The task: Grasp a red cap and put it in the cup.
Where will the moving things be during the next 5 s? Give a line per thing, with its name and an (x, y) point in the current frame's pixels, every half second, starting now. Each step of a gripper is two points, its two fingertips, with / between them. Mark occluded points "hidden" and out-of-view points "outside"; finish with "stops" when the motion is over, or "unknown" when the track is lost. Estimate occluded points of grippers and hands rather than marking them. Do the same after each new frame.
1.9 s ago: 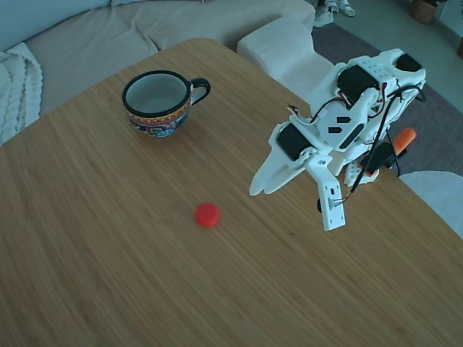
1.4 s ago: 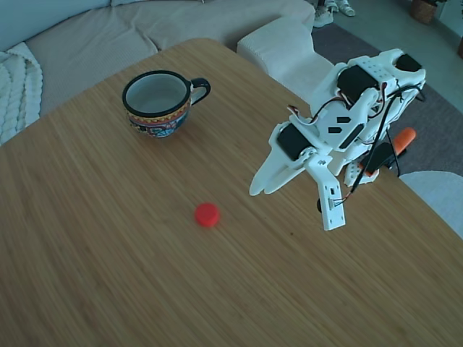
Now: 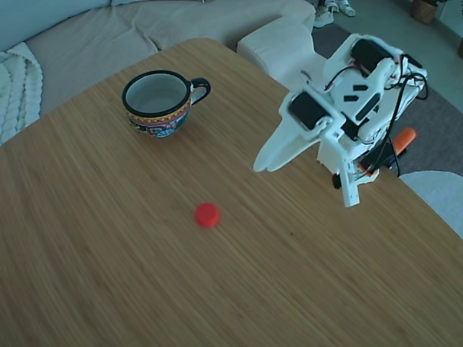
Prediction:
gripper: (265, 172)/(258, 170) (254, 160)/(244, 159) (211, 176)/(196, 178) (213, 179)/(199, 182) (219, 187)/(178, 196) (231, 191)/(183, 205) (241, 203)/(194, 223) (232, 211)/(185, 233) (224, 207)/(176, 225) (222, 202)/(174, 219) (225, 205)/(179, 222)

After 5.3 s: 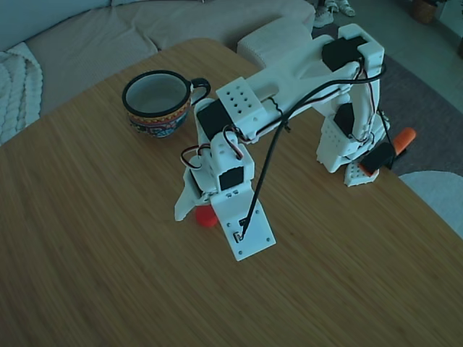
red cap: (207, 215) (207, 215) (207, 215) (207, 215) (207, 215) (213, 213) (221, 210) (221, 209) (214, 201) (198, 188) hidden
gripper: (225, 205)/(179, 222) (228, 205)/(182, 222) (231, 210)/(186, 229) (231, 211)/(194, 227) (228, 208)/(191, 223) (228, 210)/(201, 221) (228, 210)/(212, 217) (228, 210)/(213, 216) (221, 205)/(205, 211) (191, 168)/(172, 170) (178, 106)/(161, 103)

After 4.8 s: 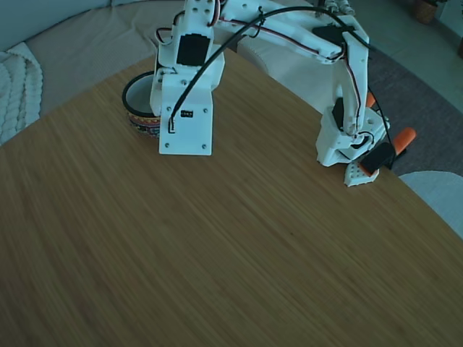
gripper: (177, 117)/(159, 115) (176, 105)/(160, 102) (163, 113)/(147, 110) (157, 112)/(141, 109) (160, 106)/(144, 102) (165, 94)/(150, 90) (166, 92)/(151, 88) (165, 92)/(134, 82) (162, 91)/(128, 79) (147, 97)/(108, 84) (146, 72)/(103, 51)

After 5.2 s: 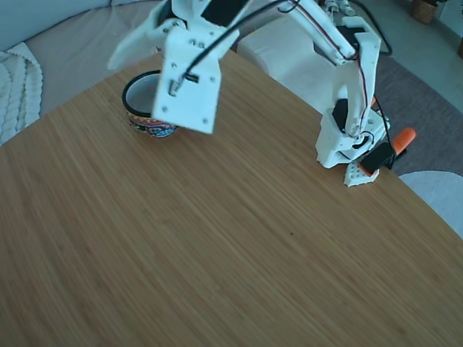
gripper: (157, 88)/(111, 71) (219, 156)/(168, 159) (249, 200)/(208, 217) (257, 212)/(222, 229) (263, 213)/(230, 228) (267, 210)/(236, 224) stops

